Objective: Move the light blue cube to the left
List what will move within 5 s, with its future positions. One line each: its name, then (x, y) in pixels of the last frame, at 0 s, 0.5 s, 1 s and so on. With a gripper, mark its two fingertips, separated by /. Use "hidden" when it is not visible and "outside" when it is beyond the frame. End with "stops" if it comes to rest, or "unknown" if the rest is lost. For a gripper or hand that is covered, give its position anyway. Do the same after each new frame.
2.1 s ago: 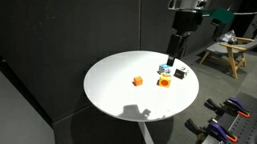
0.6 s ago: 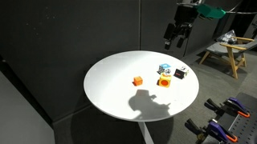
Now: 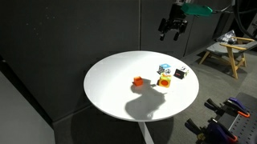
gripper: (175, 41)/(162, 41) (174, 42)/(162, 42) (175, 44)/(163, 45) (173, 48)/(162, 49) (171, 51)/(161, 52) (171, 51)/(161, 52) (171, 52)/(160, 53) (170, 54)/(160, 55) (169, 57)/(159, 59) (170, 59)/(160, 61) (171, 61)/(162, 63)

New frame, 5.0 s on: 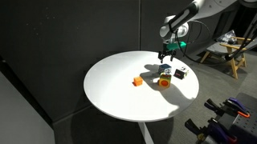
light blue patterned cube: (165, 70) (165, 70) (165, 70) (165, 70) (166, 70) (166, 68) (166, 65) (166, 61) (167, 61) (168, 62) (170, 63)
gripper: (171, 61)/(162, 63) (170, 63)/(162, 66) (169, 64)/(161, 66) (170, 65)/(162, 67) (170, 66)/(162, 68) (168, 66)/(164, 67) (168, 62)/(165, 63) (167, 58)/(165, 59) (168, 57)/(166, 58) (169, 58)/(168, 60) (171, 60)/(170, 62)

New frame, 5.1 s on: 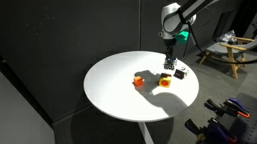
light blue patterned cube: (170, 64) (170, 64) (169, 64) (168, 64) (166, 65) (165, 70) (165, 74) (165, 78) (166, 82) (166, 84) (166, 86)
gripper: (171, 60)/(170, 62) (171, 60)/(170, 62) (170, 61)/(169, 62) (167, 59)/(166, 61) (167, 61)/(167, 63) (165, 65)/(166, 67) (163, 71)/(164, 73) (164, 76)/(165, 78) (165, 78)/(166, 80) (165, 80)/(166, 83) (165, 82)/(167, 84)

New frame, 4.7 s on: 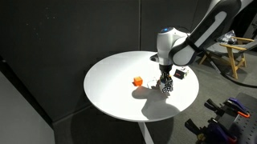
gripper: (165, 82)/(166, 84) (165, 81)/(167, 86) (165, 76)/(166, 84) (168, 72)/(165, 80) (175, 66)/(169, 73) (183, 61)/(177, 68) (190, 57)/(185, 64) (197, 52)/(192, 60) (196, 49)/(190, 54) (191, 45)/(184, 50) (190, 44)/(184, 49)

